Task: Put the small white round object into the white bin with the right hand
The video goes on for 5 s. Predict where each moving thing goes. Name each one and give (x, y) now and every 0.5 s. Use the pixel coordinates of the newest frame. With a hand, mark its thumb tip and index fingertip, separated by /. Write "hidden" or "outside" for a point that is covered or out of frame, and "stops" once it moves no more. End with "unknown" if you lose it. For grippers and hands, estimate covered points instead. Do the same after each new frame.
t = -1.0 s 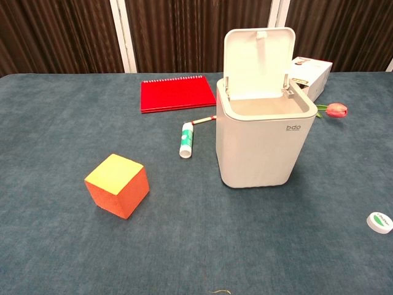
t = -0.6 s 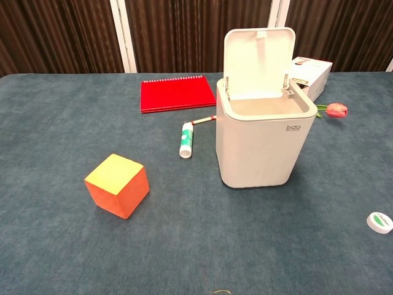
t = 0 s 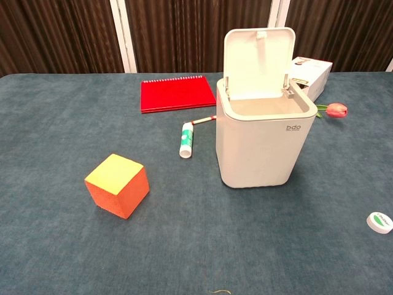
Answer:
small white round container with green label: (380, 222) (380, 222) (380, 222) (380, 222) (381, 216) (386, 183) (386, 129) (346, 90) (295, 84) hidden hidden
right hand: outside outside (392, 237)/(382, 205) (391, 238)/(370, 209) (389, 231)/(370, 205) (392, 196)/(380, 171) (391, 142)/(384, 116) (348, 102)/(343, 78) (295, 94)/(291, 72) (282, 95)/(269, 61) outside

